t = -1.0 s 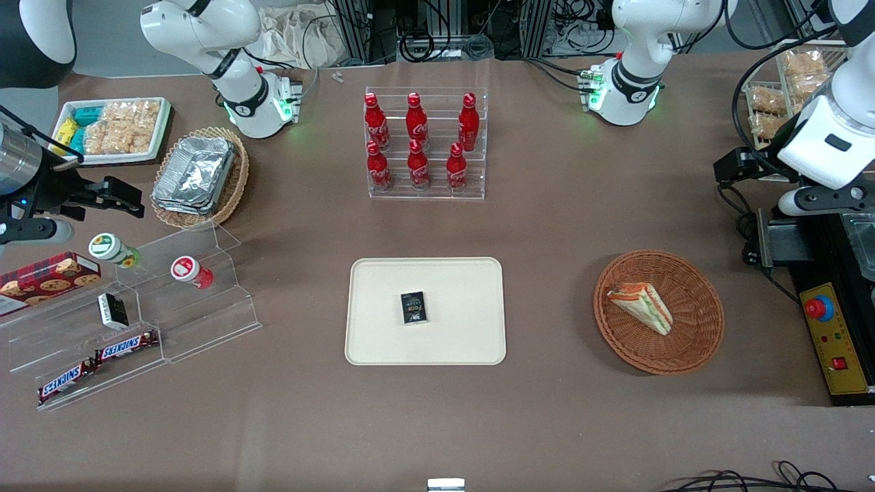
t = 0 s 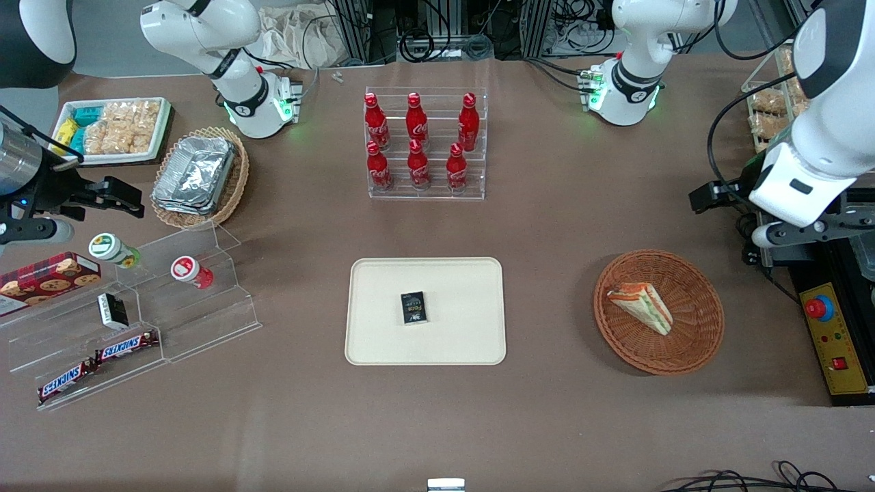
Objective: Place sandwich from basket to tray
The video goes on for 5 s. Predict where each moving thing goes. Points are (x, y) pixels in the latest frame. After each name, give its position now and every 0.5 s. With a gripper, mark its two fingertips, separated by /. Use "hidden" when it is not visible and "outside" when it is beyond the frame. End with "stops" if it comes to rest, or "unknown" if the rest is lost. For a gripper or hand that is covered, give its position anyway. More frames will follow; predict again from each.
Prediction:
wrapped triangular sandwich: (643, 306) (643, 306) (643, 306) (643, 306) (643, 306) (643, 306) (640, 298) (634, 281) (551, 280) (514, 292) (502, 296)
gripper: (699, 216)/(754, 208) (686, 235)/(734, 220) (670, 261)/(708, 241) (654, 290)/(683, 266) (649, 313)/(671, 287) (639, 317)/(659, 290) (644, 315)/(653, 303) (648, 285)/(655, 279) (541, 268)/(549, 266) (507, 282)/(515, 282) (483, 286)/(491, 287)

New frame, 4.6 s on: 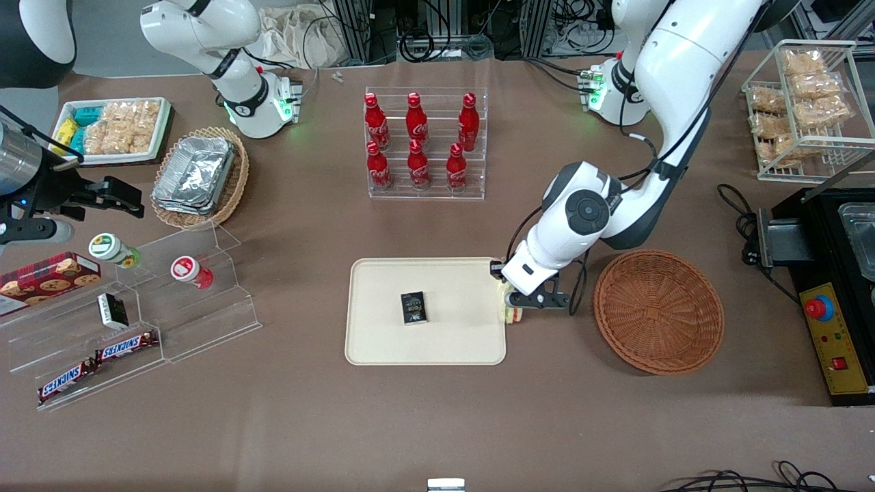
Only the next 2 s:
wrapped triangular sandwich: (510, 295) (500, 296) (490, 298) stops
gripper: (502, 286)/(510, 286) (483, 287)/(491, 288) (481, 288)/(500, 291) (475, 295)/(511, 295) (548, 282)/(591, 274)

